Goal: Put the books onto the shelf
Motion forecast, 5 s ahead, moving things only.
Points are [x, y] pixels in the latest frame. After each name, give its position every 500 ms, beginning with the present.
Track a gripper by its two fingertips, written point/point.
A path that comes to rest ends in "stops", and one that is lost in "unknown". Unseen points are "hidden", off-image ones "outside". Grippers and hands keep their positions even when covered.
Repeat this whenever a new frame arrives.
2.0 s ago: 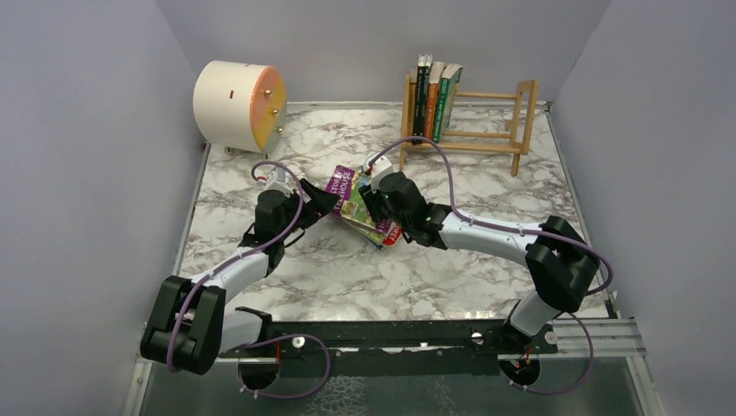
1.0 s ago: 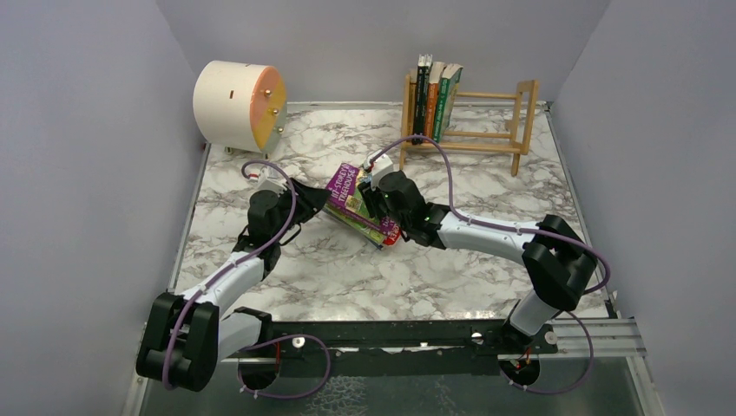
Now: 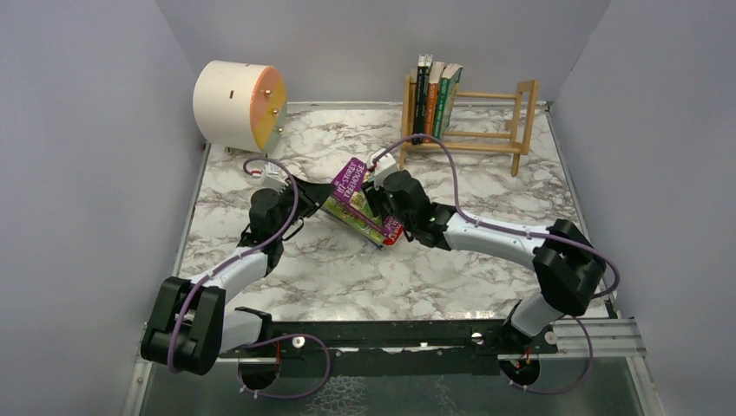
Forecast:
purple book: [367, 194] [369, 194] [372, 193] [373, 195] [416, 155] [475, 97] [485, 86] [464, 102] stops
robot's left gripper: [332, 186]/[333, 185] [335, 179]/[336, 178] [334, 182]/[336, 181] [335, 178]/[336, 178] [310, 168]/[325, 159] [313, 182]/[328, 173] [315, 185]/[330, 176] [316, 187]/[331, 178] [317, 192]/[332, 183] stops
robot's right gripper: [367, 195]/[380, 188] [358, 214]/[372, 200] [362, 217]/[375, 204] [370, 207]/[373, 204] [391, 191]/[395, 189] [480, 122]/[486, 123] [482, 100]/[487, 101] [455, 110]/[460, 111] [448, 104]/[452, 104] [445, 104]/[449, 104] [448, 114]/[453, 114]

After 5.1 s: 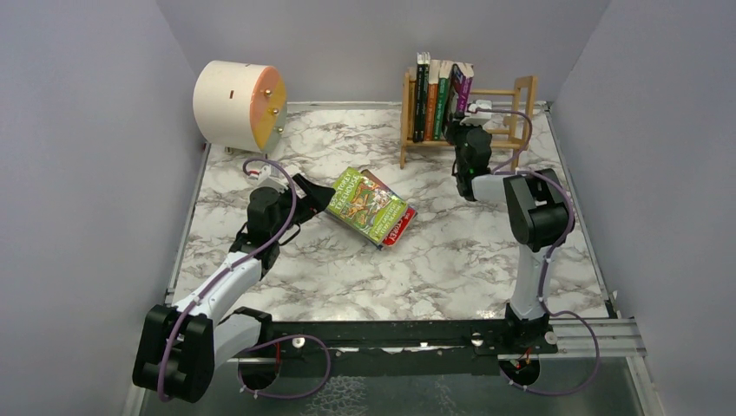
robot's right gripper: [451, 115]/[455, 115] [444, 111]/[449, 111] [442, 114]/[451, 114] [443, 110]/[453, 110] [439, 95]/[452, 95] [381, 152]/[393, 146] [382, 192]/[394, 186] [370, 208]/[381, 200] [362, 223]/[372, 213] [360, 235]/[369, 224] [360, 234]/[369, 224]

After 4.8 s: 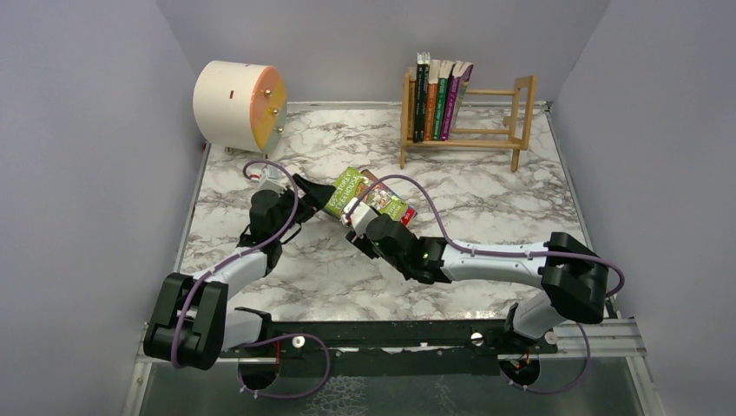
lime green book: [367, 202] [371, 203] [375, 204] [379, 206] [383, 210] stops
robot's left gripper: [320, 197]/[333, 187] [323, 192]/[336, 182] [332, 197]/[346, 189] [342, 211]/[355, 204] [340, 212]/[353, 205] [342, 208]/[356, 201] [343, 206]/[357, 199] [347, 200]/[361, 193] [350, 197]/[365, 190] stops
robot's right gripper: [360, 235]/[369, 224] [361, 234]/[369, 224] [362, 234]/[372, 222] [365, 233]/[374, 221] [386, 210]/[402, 202] [424, 212]/[441, 208] [421, 217]/[437, 210] [396, 238]/[409, 225] [393, 237]/[404, 224] [389, 240]/[399, 226] [393, 235]/[402, 222]

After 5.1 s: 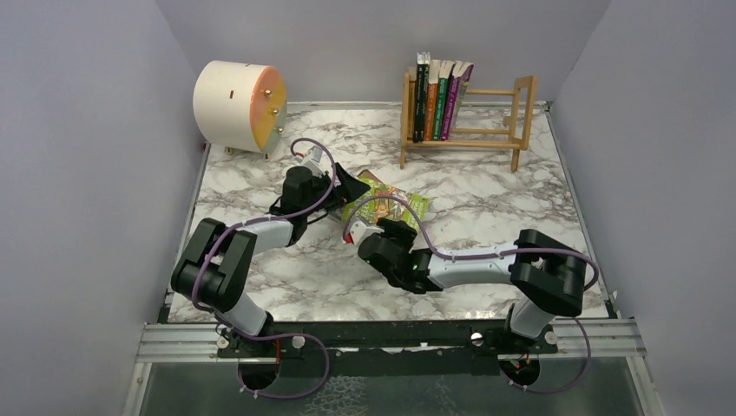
lime green book: [386, 206] [386, 203] [393, 199] [404, 182] [430, 146] [488, 89] [482, 81] [469, 95] [465, 96] stops
robot's left gripper: [354, 193]/[368, 186] [356, 190]/[369, 184] [357, 191]/[371, 185] [314, 168]/[329, 160] [315, 178]/[330, 169] [322, 184]/[338, 177] [325, 190]/[340, 183] stops
robot's right gripper: [393, 234]/[402, 221] [396, 227]/[401, 219] [399, 221]/[401, 218] [411, 221]/[414, 218] [434, 174]/[439, 173] [480, 125]/[485, 126] [474, 107]/[479, 107] [458, 115]/[463, 115] [454, 112]/[458, 111] stops

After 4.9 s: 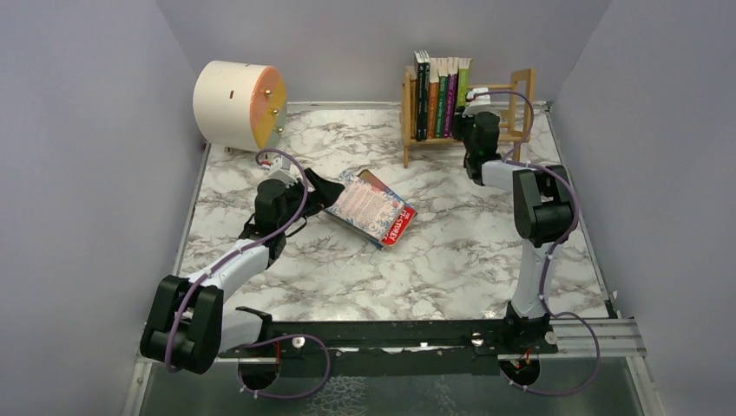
robot's right gripper: [452, 117]/[456, 117] [450, 117]/[457, 117] [448, 119]/[463, 119] [456, 103]/[472, 104] [472, 71]/[490, 76] [481, 88]/[498, 93] [475, 98]/[490, 102] [461, 100]/[476, 100] [459, 104]/[473, 104] [472, 105]/[487, 107] [482, 99]/[499, 103]

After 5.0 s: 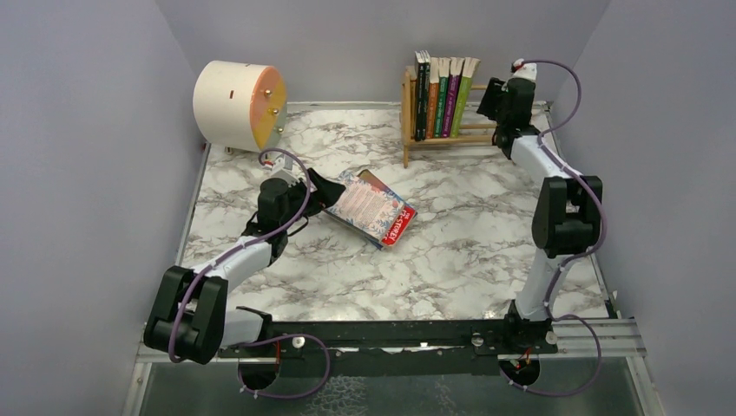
pink floral book: [362, 208] [362, 208] [362, 208] [362, 208] [362, 208] [362, 208] [362, 208] [362, 208] [362, 206] [362, 206] [355, 192]
robot's left gripper: [327, 193]/[342, 186] [316, 190]/[335, 180] [316, 197]/[334, 186] [315, 197]/[334, 187] [315, 198]/[334, 188] [314, 204]/[333, 191] [312, 209]/[328, 194] [321, 198]/[335, 184] [330, 203]/[336, 196] [329, 202]/[330, 201] [320, 184]/[321, 182]
robot's right gripper: [482, 99]/[499, 103] [417, 116]/[436, 113] [401, 143]/[420, 138] [404, 144]/[423, 139] [405, 144]/[424, 139] [376, 174]/[392, 163] [368, 197]/[382, 186] [365, 206]/[379, 194] [366, 206]/[380, 194] [367, 208]/[382, 196] [346, 225]/[358, 209]

